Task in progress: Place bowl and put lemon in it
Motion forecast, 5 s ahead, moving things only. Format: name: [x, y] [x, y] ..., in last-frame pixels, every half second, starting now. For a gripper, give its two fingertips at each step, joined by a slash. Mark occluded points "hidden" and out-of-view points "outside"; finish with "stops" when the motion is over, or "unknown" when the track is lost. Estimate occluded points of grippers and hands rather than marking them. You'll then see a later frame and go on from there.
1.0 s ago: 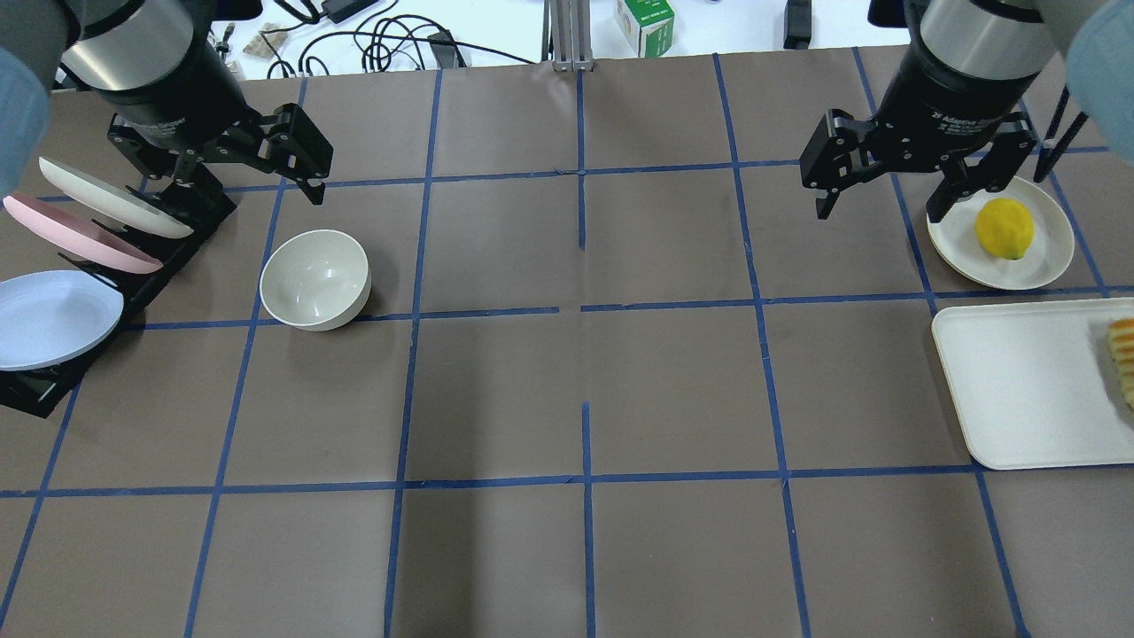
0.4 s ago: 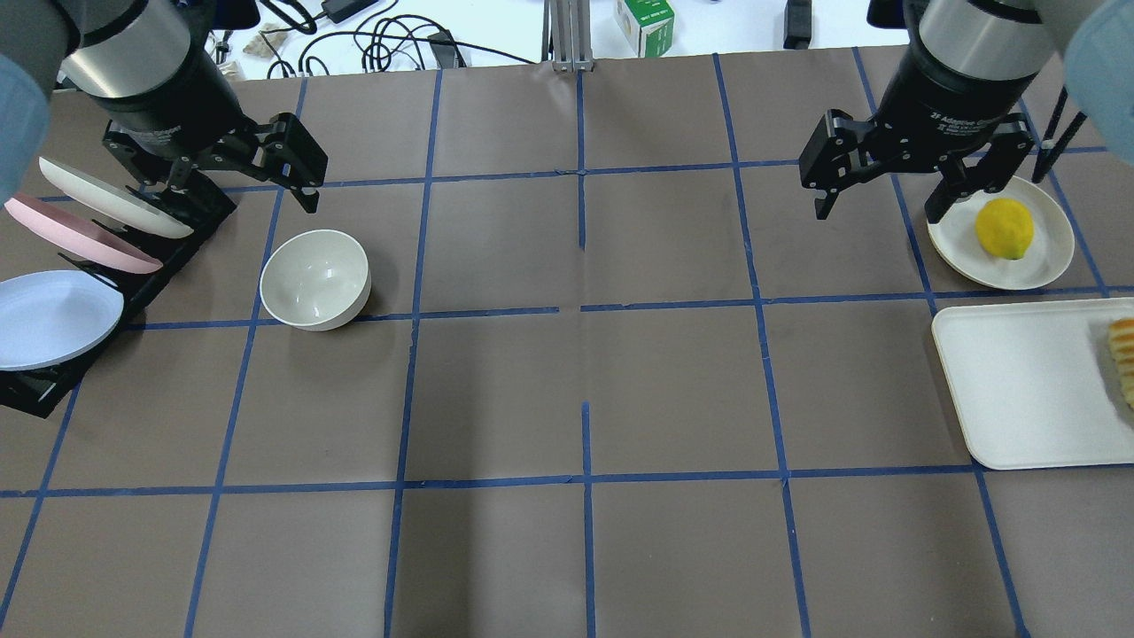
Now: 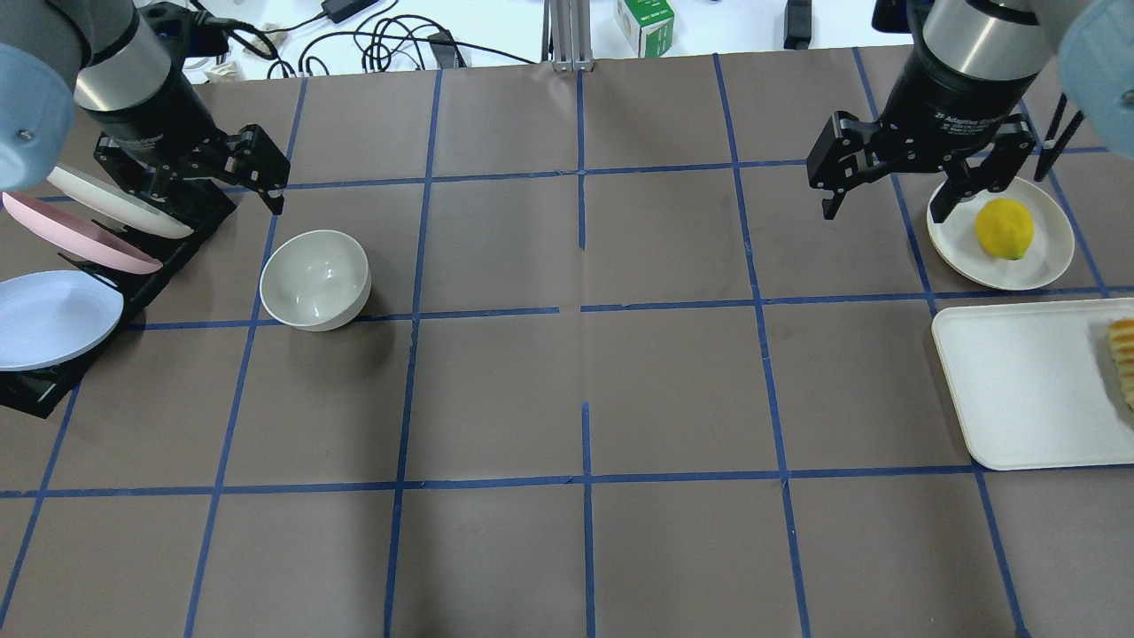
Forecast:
white bowl: [315, 280] [315, 280] [315, 280] [316, 280] [317, 282] [333, 274] [418, 260] [528, 269] [576, 282] [578, 286] [579, 290]
yellow lemon: [1005, 229] [1005, 229] [1005, 229] [1005, 229] [1005, 229] [1005, 229] [1010, 224] [995, 213] [911, 213] [776, 225] [641, 236]
robot's left gripper: [193, 210]/[277, 207] [206, 237]/[271, 236] [229, 278]/[287, 277] [264, 298]/[290, 297] [280, 290]/[280, 290] [295, 279]/[295, 279] [379, 266]/[379, 266] [496, 272]/[496, 272] [534, 295]/[534, 295] [478, 247]/[529, 240] [369, 223]/[441, 218]
robot's right gripper: [830, 213]/[930, 217] [916, 186]/[1005, 185] [999, 192]/[1076, 177] [1006, 214]/[1075, 198] [984, 237]/[1048, 224] [983, 241]/[1035, 229] [998, 234]/[1037, 225] [994, 222]/[1036, 215] [900, 212]/[946, 209] [743, 222]/[789, 220] [614, 240]/[658, 242]

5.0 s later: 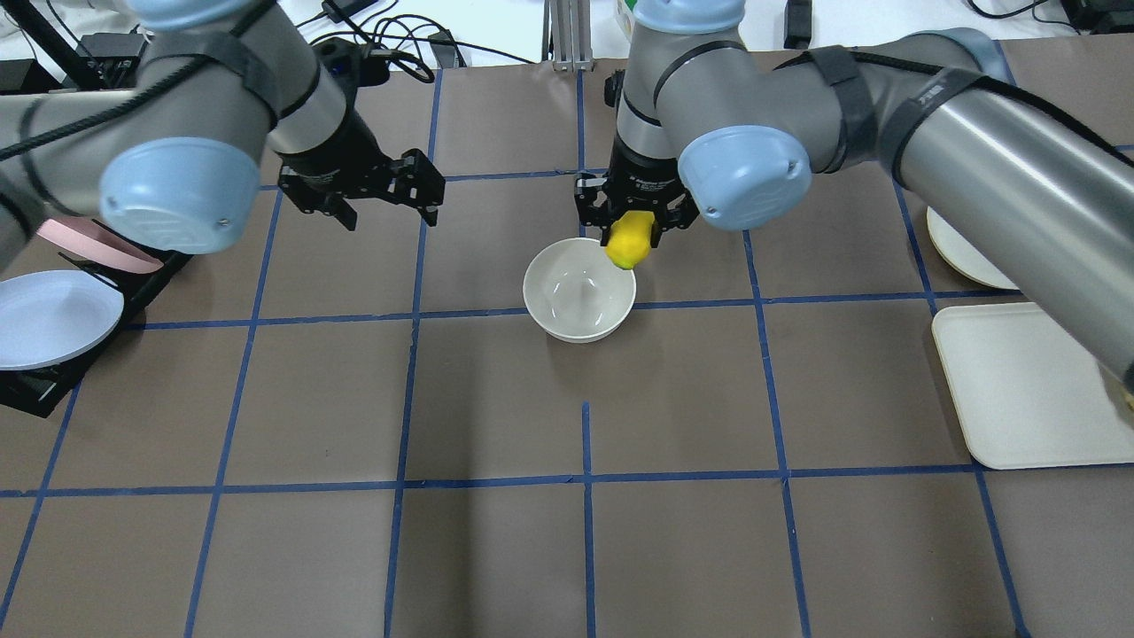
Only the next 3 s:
yellow lemon: [629, 237] [586, 257] [581, 275] [583, 297] stops
robot's left gripper: [357, 224]/[431, 219] [259, 210]/[347, 209] [250, 202]/[339, 201] [252, 208]/[341, 209] [254, 210]/[343, 212] [248, 208]/[339, 209] [244, 208]/[335, 209]
robot's right gripper: [607, 242]/[652, 244] [563, 257]/[604, 260] [562, 278]/[601, 281] [562, 305]/[600, 309] [563, 311]/[603, 316] [560, 276]/[626, 286] [678, 218]/[755, 233]

